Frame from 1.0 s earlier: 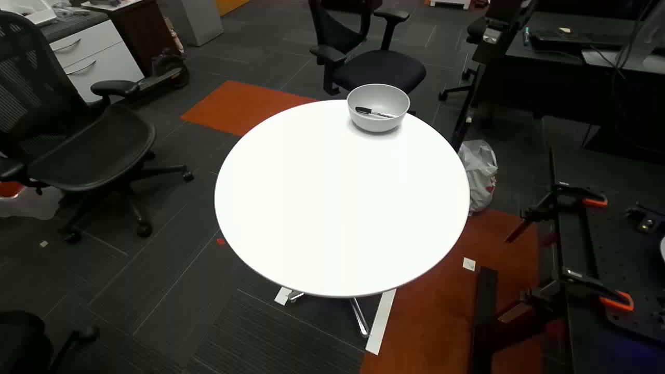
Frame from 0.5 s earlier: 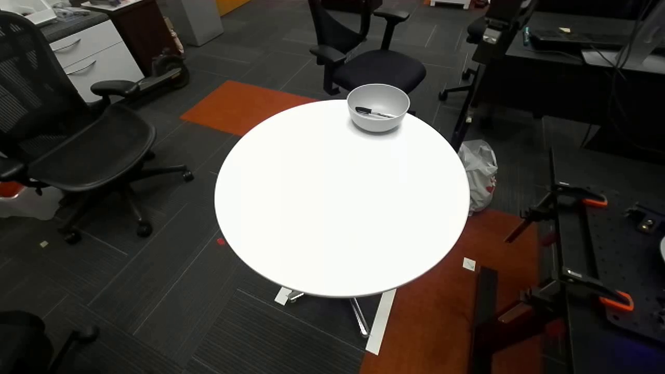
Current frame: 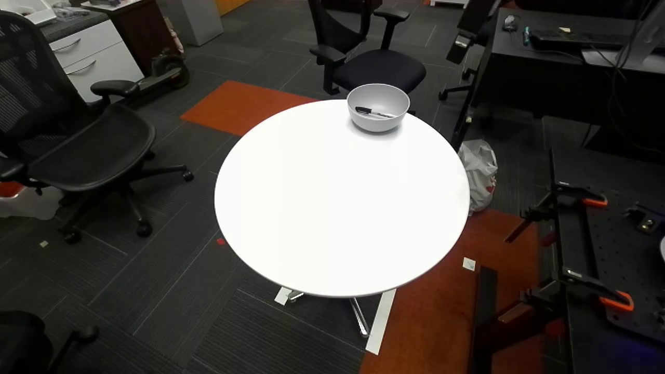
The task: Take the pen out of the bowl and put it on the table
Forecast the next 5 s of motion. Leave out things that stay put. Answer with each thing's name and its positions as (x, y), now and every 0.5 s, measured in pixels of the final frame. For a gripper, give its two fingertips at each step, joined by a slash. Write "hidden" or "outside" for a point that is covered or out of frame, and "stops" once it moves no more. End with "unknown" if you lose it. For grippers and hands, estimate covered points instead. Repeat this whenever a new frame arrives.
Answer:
gray marker pen with black cap: (375, 112) (375, 112) (375, 112) (375, 112) (375, 112) (375, 112) (375, 112) (375, 112) (376, 112) (377, 109) (377, 80)
black robot gripper: (454, 61)/(460, 45) (408, 75)/(412, 61) (391, 82)/(395, 66) (389, 92)/(392, 74) (386, 100)/(389, 82) (379, 105)/(383, 86) (372, 111)/(376, 90) (367, 114)/(371, 96) (366, 115)/(368, 104) (366, 112)/(367, 105) (359, 81)/(361, 75)

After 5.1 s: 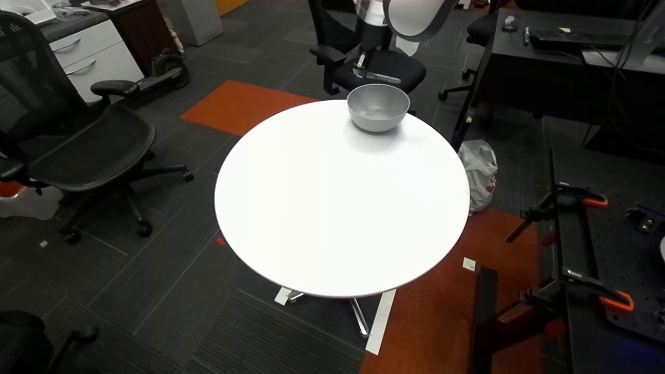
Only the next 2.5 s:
gray marker pen with black cap: (377, 76) (354, 112) (330, 148) (333, 184) (335, 220) (336, 224)
black robot gripper: (359, 77)/(361, 71) (336, 117)/(338, 110) (314, 157)/(315, 149) (314, 182)/(309, 166) (314, 207)/(303, 183) (313, 215)/(299, 182)

